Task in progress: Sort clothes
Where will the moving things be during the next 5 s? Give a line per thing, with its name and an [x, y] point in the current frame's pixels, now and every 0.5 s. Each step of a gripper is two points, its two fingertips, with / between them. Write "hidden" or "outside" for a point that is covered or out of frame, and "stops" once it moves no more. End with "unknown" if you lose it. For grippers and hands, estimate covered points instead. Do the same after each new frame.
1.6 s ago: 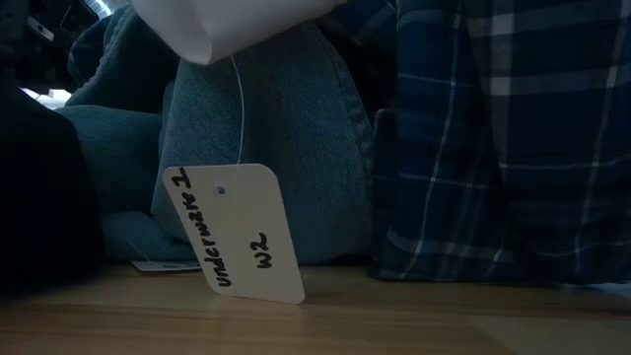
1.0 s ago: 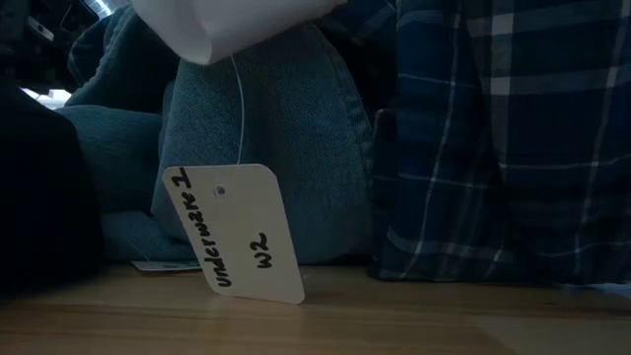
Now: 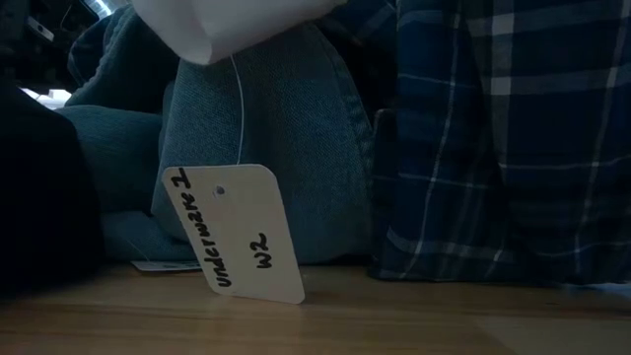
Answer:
white underwear with tag: [229, 28] [228, 30] [228, 29] [188, 94] hidden hidden hidden hidden hidden hidden hidden

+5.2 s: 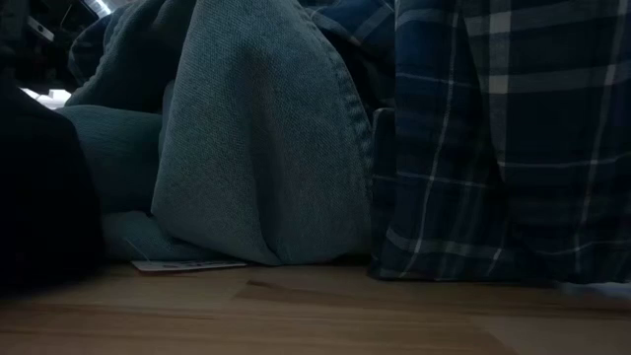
blue plaid garment: [493, 138] [493, 138] [493, 138] [493, 138] [493, 138] [494, 139] [495, 140] [494, 149] [490, 168] stops

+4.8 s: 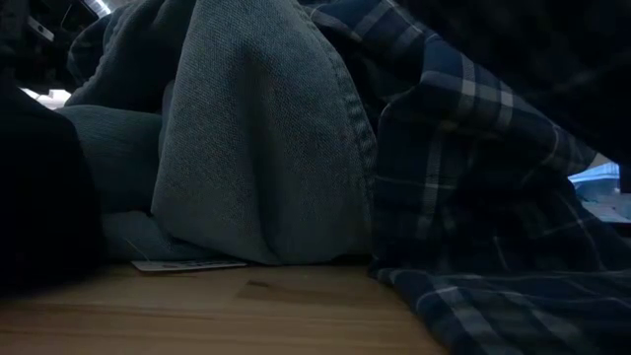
light blue jeans: [225, 143] [225, 143] [225, 143] [225, 143] [225, 143] [225, 143] [239, 155] [256, 176] [256, 188] [252, 182] [251, 178]
blue plaid garment: [490, 168] [490, 168] [490, 168] [490, 168] [490, 168] [490, 168] [494, 168] [484, 163] [476, 161] [474, 159] [471, 156]
right gripper: outside outside outside outside outside outside [143, 123]/[197, 99] [143, 179]/[194, 154] [147, 211]/[177, 194] [158, 113]/[182, 102] outside

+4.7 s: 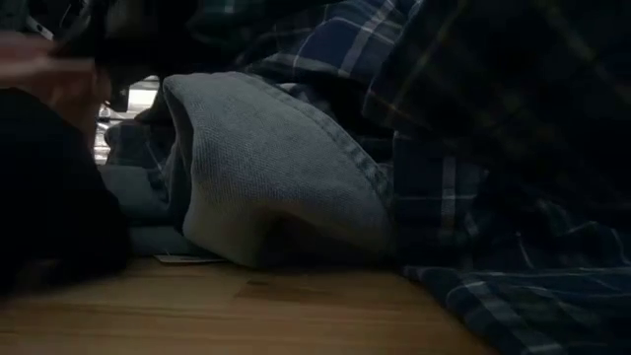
blue plaid garment: [473, 158] [469, 155] [465, 152] [461, 149] stops
left gripper: [158, 68]/[118, 108] [158, 68]/[118, 108] [158, 68]/[118, 108] [158, 68]/[118, 108] [158, 68]/[118, 108] [158, 68]/[118, 108] [158, 68]/[118, 108] [158, 68]/[118, 108] [158, 66]/[118, 108] [158, 57]/[117, 106] [153, 14]/[121, 93]

